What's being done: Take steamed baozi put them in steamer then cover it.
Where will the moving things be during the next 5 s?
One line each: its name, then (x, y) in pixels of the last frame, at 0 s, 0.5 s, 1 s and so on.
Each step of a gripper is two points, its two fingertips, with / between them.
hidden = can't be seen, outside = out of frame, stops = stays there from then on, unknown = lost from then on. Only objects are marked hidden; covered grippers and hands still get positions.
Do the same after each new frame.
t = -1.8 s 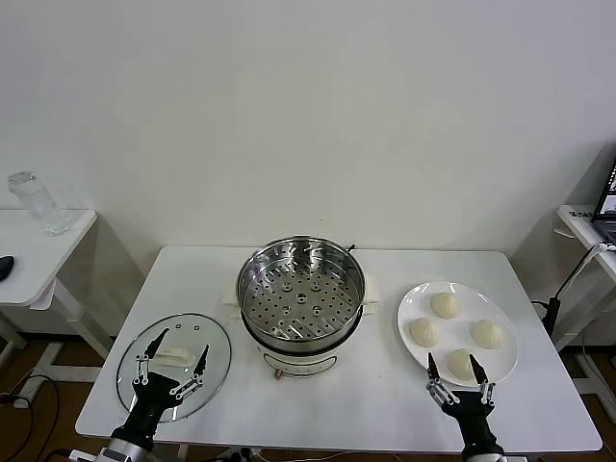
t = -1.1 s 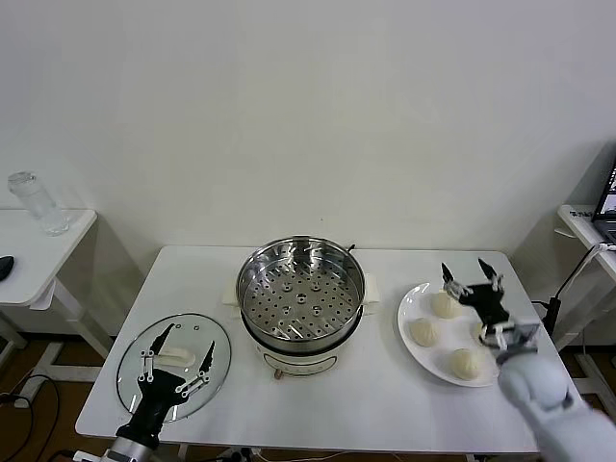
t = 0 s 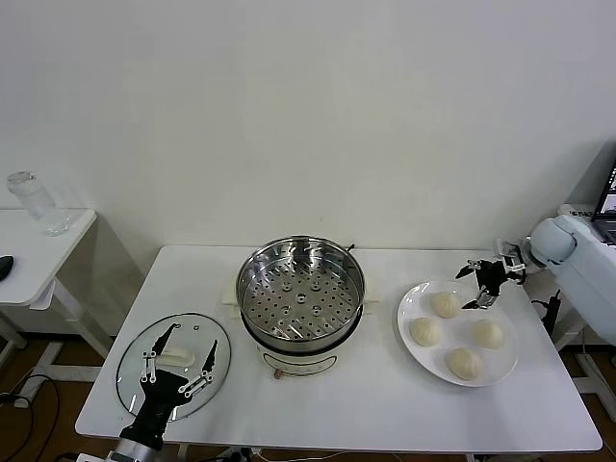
white baozi: (446, 305) (446, 305) (444, 303) (442, 300) (406, 290) (362, 277) (318, 265) (303, 270) (299, 272) stops
robot's right gripper: (464, 282)/(471, 313) (455, 289)/(465, 317) (447, 292)/(458, 320) (446, 288)/(457, 312) (406, 230)/(424, 252) (327, 223)/(355, 237) (301, 259)/(330, 266) (294, 267)/(322, 273) (288, 264)/(322, 272) (355, 230)/(383, 255) (429, 272)/(445, 303)

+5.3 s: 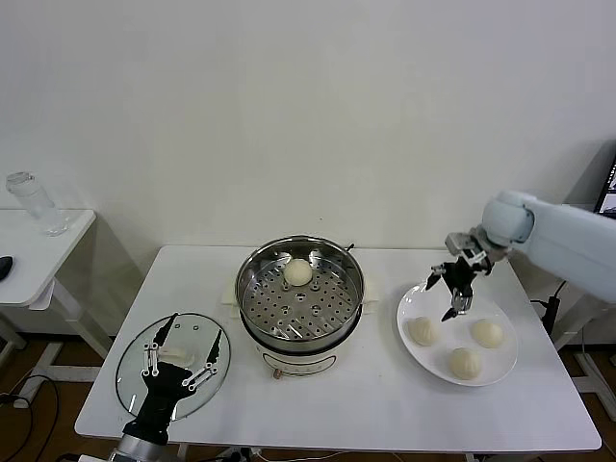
white baozi: (424, 331) (424, 331) (422, 330) (419, 325) (385, 309) (343, 290) (305, 278) (286, 289) (268, 300) stops
robot's left gripper: (174, 317)/(220, 333) (166, 314)/(212, 329) (164, 315)/(210, 331) (162, 313)/(209, 328) (164, 307)/(211, 323) (169, 303)/(216, 319) stops
robot's right gripper: (435, 298)/(449, 329) (427, 310)/(439, 341) (421, 316)/(432, 344) (420, 313)/(429, 336) (410, 252)/(422, 276) (343, 247)/(356, 270) (291, 269)/(304, 292) (271, 281)/(283, 304) (267, 281)/(283, 310) (318, 255)/(336, 285) (432, 274)/(453, 305)

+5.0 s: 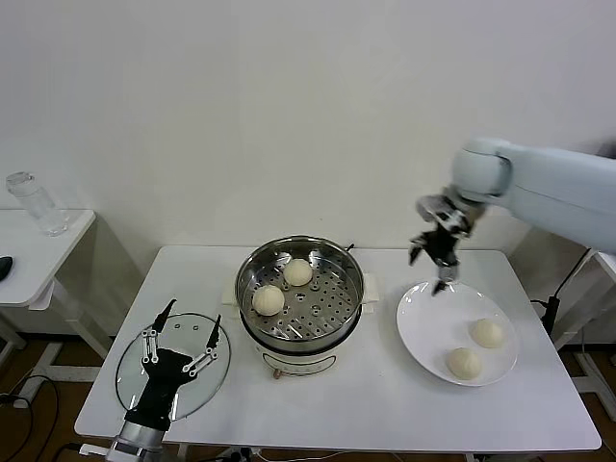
white baozi: (465, 363) (464, 363) (464, 363) (463, 363) (461, 360) (434, 313) (364, 264) (322, 291) (302, 315) (302, 324) (301, 322)
robot's left gripper: (172, 303)/(219, 319) (167, 304)/(215, 319) (163, 306)/(210, 321) (160, 305)/(208, 320) (158, 306)/(206, 321) (161, 304)/(209, 320) (162, 305)/(210, 321) (161, 304)/(209, 320) (160, 304)/(209, 320) (163, 305)/(211, 320) (166, 304)/(213, 320)
robot's right gripper: (432, 274)/(453, 305) (464, 325)/(486, 357) (462, 341)/(483, 373) (459, 348)/(480, 379) (458, 347)/(476, 374) (424, 282)/(447, 306) (347, 261)/(377, 274) (301, 297)/(333, 297) (292, 322)/(324, 317) (290, 329)/(327, 320) (306, 282)/(345, 286)

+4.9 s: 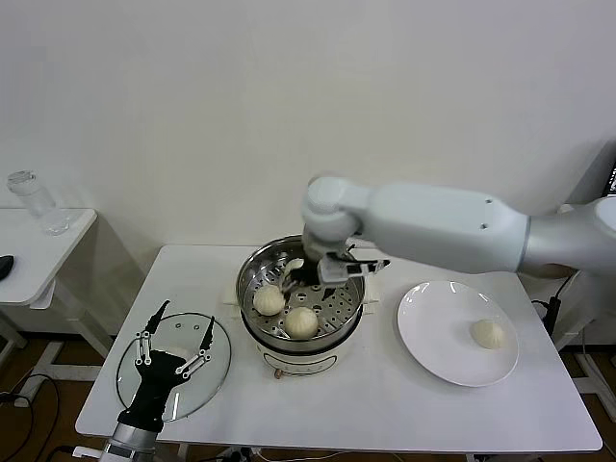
white baozi: (488, 333) (488, 333) (488, 333) (488, 333) (488, 333) (486, 330) (449, 299) (403, 262) (361, 259) (336, 275) (333, 284)
robot's right gripper: (296, 296)/(335, 295) (391, 237)/(416, 266) (473, 274)/(486, 306) (488, 308)/(499, 340) (490, 318)/(499, 349) (490, 321)/(497, 347) (469, 282)/(478, 306) (412, 235)/(424, 261) (360, 247)/(374, 272) (333, 268)/(347, 292) (332, 280)/(346, 303)

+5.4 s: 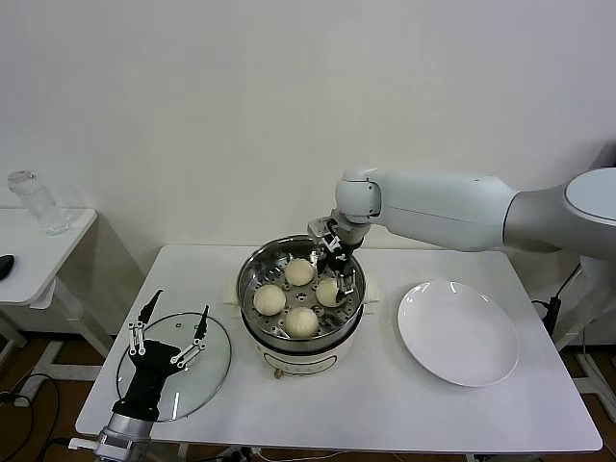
robot's left gripper: (158, 294)/(207, 309) (157, 288)/(207, 305) (159, 284)/(207, 302) (153, 287)/(192, 306) (147, 319)/(172, 341) (150, 343)/(169, 364) (153, 345)/(169, 366) (156, 336)/(172, 356) (162, 328)/(177, 348) (166, 333)/(174, 345) (165, 337)/(167, 340)
robot's right gripper: (326, 273)/(344, 302) (304, 236)/(315, 272) (332, 154)/(310, 191) (432, 191)/(393, 205) (481, 266)/(440, 265) (479, 282)/(439, 279) (478, 289)/(438, 287) (479, 292)/(439, 288) (485, 288)/(444, 284) (485, 285)/(444, 281) (480, 283)/(440, 280)

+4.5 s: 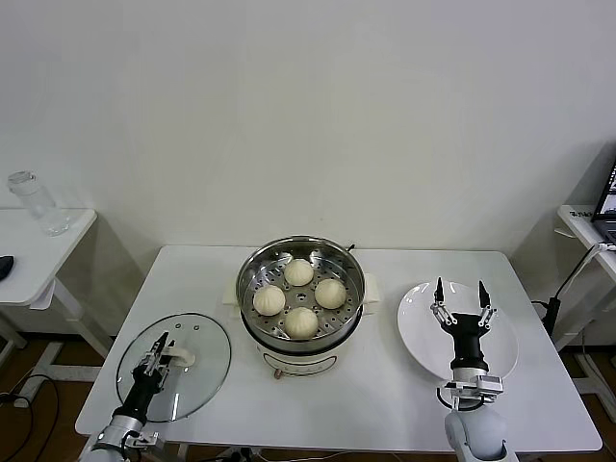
glass lid with white handle: (174, 367) (169, 365) (150, 304) (206, 262) (269, 267) (293, 280) (299, 283) (300, 284) stops
robot's left gripper: (166, 333)/(174, 345) (165, 337)/(167, 340) (125, 273)/(128, 276) (170, 218)/(174, 222) (258, 226)/(261, 230) (288, 241)/(289, 246) (293, 244)/(294, 248) (297, 246)/(297, 250) (297, 250)/(297, 254) (300, 252)/(300, 256) (300, 253)/(300, 257)

